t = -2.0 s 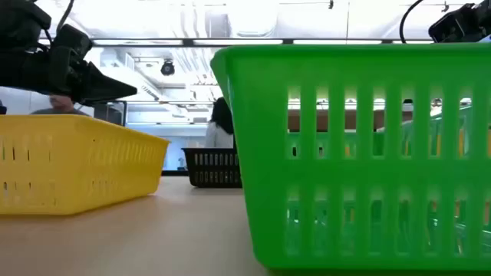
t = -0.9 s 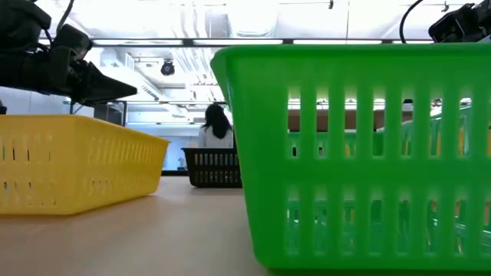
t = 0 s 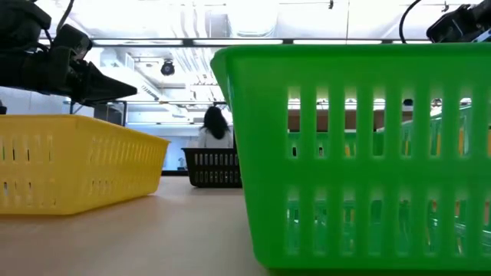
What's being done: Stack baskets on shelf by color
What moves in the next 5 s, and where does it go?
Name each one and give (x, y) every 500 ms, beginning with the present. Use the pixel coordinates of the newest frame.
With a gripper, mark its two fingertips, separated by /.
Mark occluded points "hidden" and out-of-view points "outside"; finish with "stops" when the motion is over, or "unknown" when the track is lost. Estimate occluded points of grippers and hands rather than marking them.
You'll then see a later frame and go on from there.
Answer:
yellow plastic basket: hidden hidden hidden hidden hidden hidden hidden hidden (286, 25) (306, 42) (320, 89)
robot's left gripper: (135, 100)/(135, 100) (135, 100)/(135, 100) (138, 41)/(138, 41) (155, 65)/(155, 65) (128, 132)/(129, 132) (122, 162)/(122, 166) (133, 158)/(133, 158) (167, 61)/(167, 61) outside (327, 30)/(327, 30) (332, 83)/(332, 83)
robot's right gripper: (389, 88)/(389, 88) (384, 93)/(384, 93) (374, 105)/(374, 105) (371, 112)/(371, 112) (363, 72)/(363, 72) (347, 59)/(347, 59) (336, 36)/(336, 36) (348, 12)/(348, 12) outside outside outside

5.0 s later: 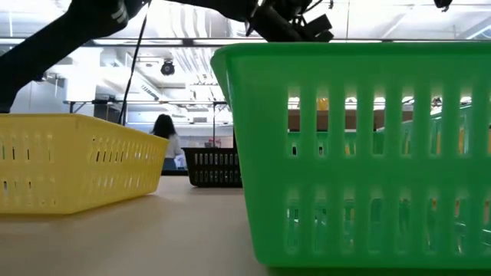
yellow plastic basket: (320, 89) (315, 100) (314, 103) (314, 104) stops
robot's left gripper: (332, 83)/(332, 83) (328, 89)/(328, 89) (329, 90)/(329, 90) (331, 92)/(334, 92) (331, 83)/(337, 83) (316, 27)/(321, 22) (257, 43)/(261, 40) (194, 96)/(198, 93) (183, 111)/(185, 109) (187, 109)/(189, 107) (186, 109)/(189, 107)
robot's right gripper: outside outside outside outside outside (377, 1)/(377, 1) (362, 47)/(362, 48) (357, 94)/(357, 94) (403, 121)/(405, 121) (417, 128)/(425, 129) (431, 144)/(443, 144)

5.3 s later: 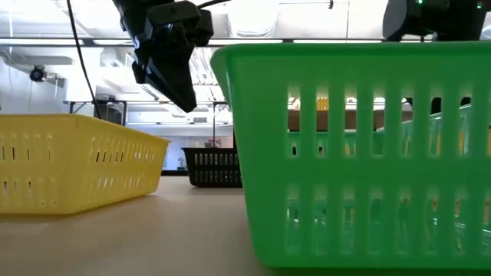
green plastic basket: hidden hidden hidden (408, 15) (393, 21) (374, 53) (370, 91) (368, 104) stops
robot's left gripper: (187, 109)/(189, 107) (187, 109)/(189, 107) (187, 109)/(190, 107) (190, 107)/(193, 105) (200, 103)/(202, 101) (214, 94)/(218, 90) (217, 92)/(221, 88) (231, 75)/(235, 70) (262, 23)/(267, 16) (276, 44)/(277, 44) (272, 91)/(272, 91)
robot's right gripper: (417, 148)/(433, 150) (412, 172)/(424, 170) (417, 167)/(417, 167) (444, 61)/(444, 61) (403, 1)/(403, 1) (393, 59)/(393, 59) (386, 91)/(386, 91) (384, 96)/(383, 96) (384, 83)/(379, 82) (387, 39)/(387, 44) (400, 26)/(400, 27)

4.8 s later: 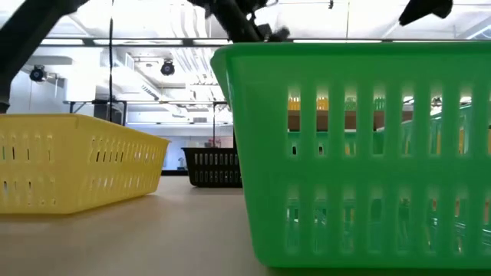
yellow plastic basket: (308, 107) (311, 107) (325, 107) stops
black plastic basket: (218, 167) (218, 167) (218, 167) (218, 167) (218, 167) (218, 167) (221, 167) (223, 167) (223, 164) (232, 135) (282, 42)
robot's left gripper: (272, 79)/(272, 79) (285, 94)/(285, 94) (297, 89)/(298, 89) (264, 63)/(264, 63) (238, 69)/(238, 69) (222, 132)/(223, 131) (212, 149)/(213, 149) (219, 152)/(219, 153) (222, 161)/(225, 162) (230, 114)/(230, 114) outside
robot's right gripper: (398, 28)/(398, 30) (400, 27)/(400, 27) (400, 27)/(400, 27) (408, 26)/(408, 26) (401, 25)/(401, 25) (395, 33)/(395, 33) (395, 33)/(395, 34) (394, 33)/(394, 33) (394, 33)/(394, 33) (394, 33)/(394, 33) (388, 28)/(388, 28)

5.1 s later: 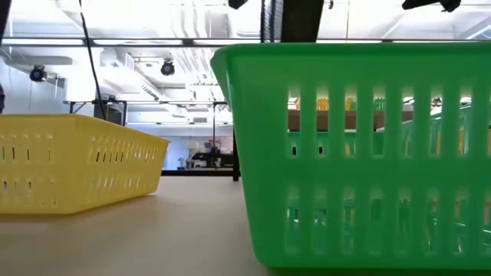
black plastic basket: (292, 23) (284, 53) (276, 83) (272, 99) (272, 104) stops
yellow plastic basket: (433, 167) (433, 167) (433, 167) (433, 167) (433, 167) (433, 167) (433, 167) (433, 167) (433, 167) (430, 154) (409, 77)
robot's left gripper: outside (281, 65)/(281, 65) (274, 90)/(274, 90) (273, 92)/(274, 92) (274, 73)/(277, 73) (270, 28)/(272, 23) (221, 71)/(222, 66) (202, 81)/(203, 76) (198, 87)/(199, 82) stops
robot's right gripper: (387, 27)/(388, 27) (389, 31)/(389, 31) (389, 31)/(389, 31) (389, 32)/(389, 32) (388, 43)/(388, 43) (366, 36)/(366, 37) (362, 46)/(362, 47) (400, 85)/(399, 88) (442, 111)/(417, 126) (445, 194)/(432, 194) (424, 80)/(424, 80)

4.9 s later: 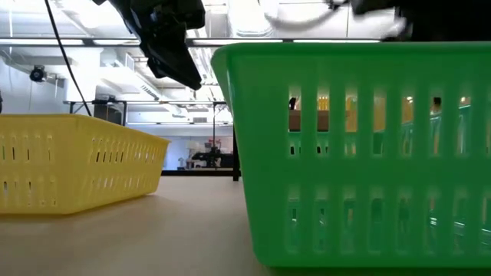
yellow plastic basket: (414, 103) (373, 21) (332, 38) (326, 76) (325, 94) (325, 100) stops
robot's left gripper: (196, 87)/(196, 82) (201, 84)/(201, 78) (211, 75)/(211, 68) (211, 75)/(212, 68) (211, 75)/(212, 68) (212, 74)/(213, 68) (218, 68)/(219, 61) (220, 64)/(221, 56) (93, 101)/(91, 99) (56, 110)/(51, 107) (142, 60)/(127, 46)
robot's right gripper: (426, 122)/(426, 122) outside (325, 33)/(325, 33) (322, 76)/(322, 76) (323, 80)/(323, 80) (324, 84)/(321, 84) (325, 62)/(326, 66) (350, 61)/(352, 65) (365, 57)/(364, 58) (380, 40)/(380, 41) (390, 32)/(388, 34)

